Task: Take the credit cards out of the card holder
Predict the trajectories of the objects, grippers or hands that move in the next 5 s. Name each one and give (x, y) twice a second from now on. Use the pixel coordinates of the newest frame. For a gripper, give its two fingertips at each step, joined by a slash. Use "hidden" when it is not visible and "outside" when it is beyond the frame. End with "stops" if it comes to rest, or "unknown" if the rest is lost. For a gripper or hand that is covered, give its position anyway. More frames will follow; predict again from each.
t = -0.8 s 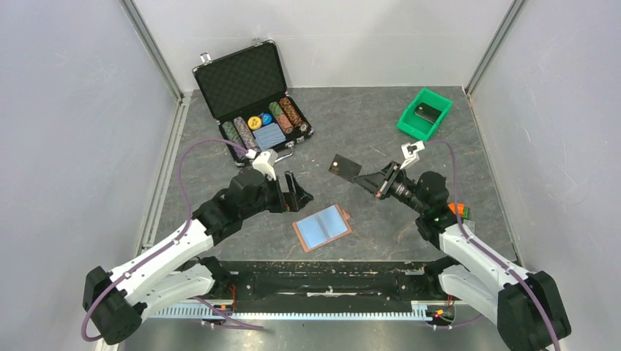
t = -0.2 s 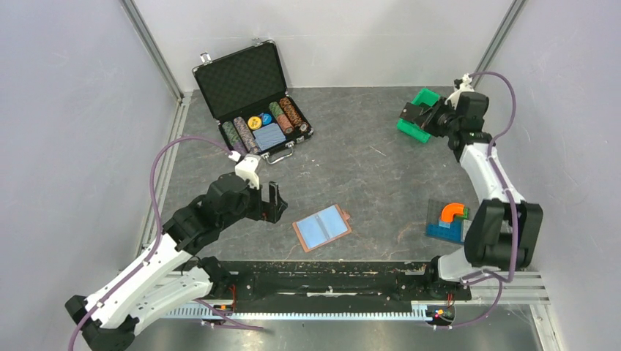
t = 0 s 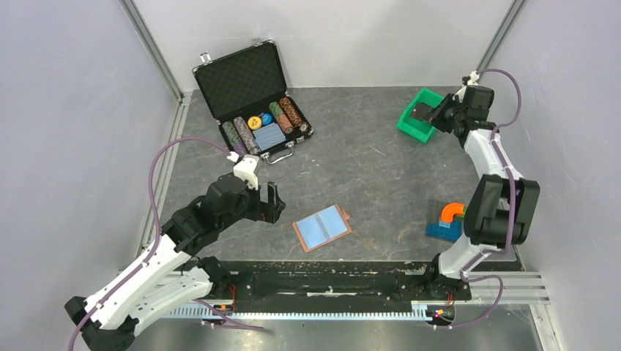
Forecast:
robot's left gripper: (258, 197)/(284, 203) (257, 197)/(283, 204) (256, 197)/(282, 204) (256, 197)/(282, 204) (256, 197)/(282, 204) (256, 197)/(282, 204) (256, 197)/(282, 203) (255, 196)/(281, 203) (241, 191)/(269, 195) (236, 190)/(264, 194) (232, 189)/(260, 192)
robot's right gripper: (424, 118)/(424, 118) (431, 115)/(431, 115) (431, 111)/(431, 111) (431, 110)/(431, 110) (432, 111)/(433, 111) (436, 108)/(438, 110) (446, 98)/(449, 102) (422, 114)/(430, 120) (355, 182)/(375, 179) (314, 231)/(333, 220) (304, 238)/(323, 226)

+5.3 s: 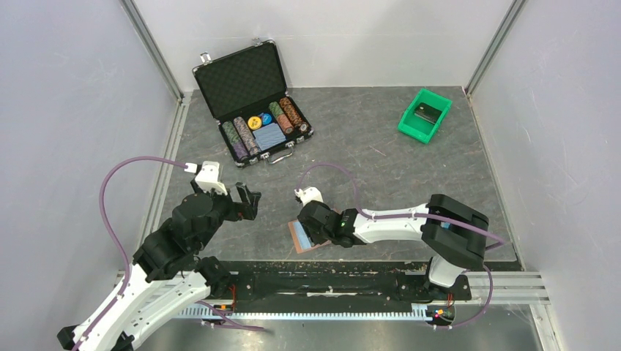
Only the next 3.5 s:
robot's left gripper: (231, 189)/(259, 192) (232, 190)/(260, 193) (234, 191)/(262, 193) (234, 191)/(262, 193) (234, 191)/(262, 193) (234, 191)/(262, 193) (246, 191)/(272, 197) (249, 186)/(273, 193)
robot's right gripper: (310, 235)/(318, 229) (310, 233)/(318, 229) (302, 235)/(321, 225) (299, 239)/(318, 228) (307, 234)/(316, 229) (298, 232)/(318, 221) (319, 200)/(347, 189) (345, 194)/(374, 189)

